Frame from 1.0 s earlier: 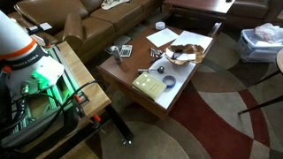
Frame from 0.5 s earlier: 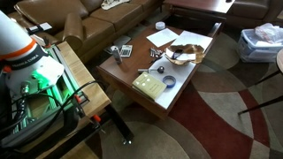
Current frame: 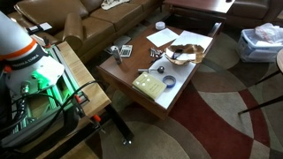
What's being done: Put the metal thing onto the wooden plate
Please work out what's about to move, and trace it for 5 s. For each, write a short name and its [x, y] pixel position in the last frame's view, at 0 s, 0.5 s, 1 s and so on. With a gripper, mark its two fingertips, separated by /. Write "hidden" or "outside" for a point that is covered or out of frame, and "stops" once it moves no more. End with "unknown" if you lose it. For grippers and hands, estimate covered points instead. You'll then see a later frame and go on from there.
gripper: outside [104, 24]/[104, 21] [104, 23]/[106, 20] [109, 43]/[114, 38] [111, 47]/[115, 42] [117, 44]/[121, 35] [127, 53]/[130, 43] [132, 54]/[135, 44] [137, 63]/[139, 54] [141, 67]/[142, 59] [144, 65]/[145, 56]

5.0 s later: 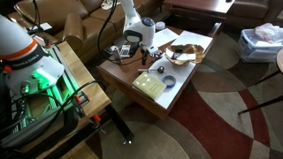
silver metal cylinder: [143, 71] [143, 71] [143, 71] [143, 71] [143, 71] [143, 71] [144, 70] [144, 69] [147, 65] [152, 59] [155, 55]
gripper: [144, 65]/[145, 56] [147, 68]/[149, 60] [149, 72]/[151, 64] [148, 74]/[150, 66] [146, 73]/[149, 66] [146, 73]/[148, 65] [146, 73]/[147, 67] [148, 72]/[148, 68] [149, 68]/[149, 65] [152, 58]/[151, 54] [158, 51]/[159, 46]

